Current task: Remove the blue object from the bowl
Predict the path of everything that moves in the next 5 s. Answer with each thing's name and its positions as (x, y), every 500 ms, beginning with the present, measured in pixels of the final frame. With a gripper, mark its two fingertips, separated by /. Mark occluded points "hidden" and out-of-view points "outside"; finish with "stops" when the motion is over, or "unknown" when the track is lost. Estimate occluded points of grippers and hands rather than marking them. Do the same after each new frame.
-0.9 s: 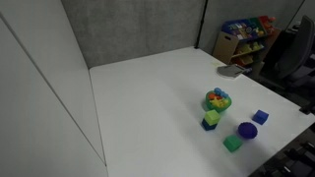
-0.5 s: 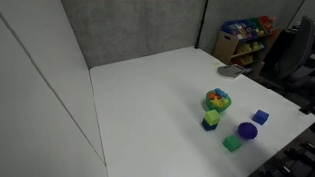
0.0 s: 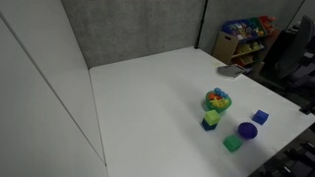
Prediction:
gripper: outside/(304, 66) (286, 58)/(271, 64) (253, 69)/(239, 74) (236, 74)/(223, 79) (231, 80)/(218, 84) (228, 84)/(215, 88) (228, 86)/(214, 91) (228, 88)/(217, 91) (222, 89)/(219, 90) (222, 84)/(220, 84) (223, 87)/(222, 88)

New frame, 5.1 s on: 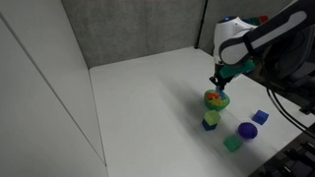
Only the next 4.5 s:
light blue toy: (221, 93) (219, 104) (220, 106) (221, 107) (222, 109) (220, 112) (224, 116) (230, 123) stops
gripper: (223, 89)/(221, 90) (221, 99)/(219, 99) (225, 98)/(223, 99) (224, 101)/(222, 102) (223, 103)/(222, 104) (220, 106)/(218, 107) (221, 105)/(216, 108) (224, 101)/(210, 109) (228, 93)/(213, 101) (248, 82)/(232, 88)

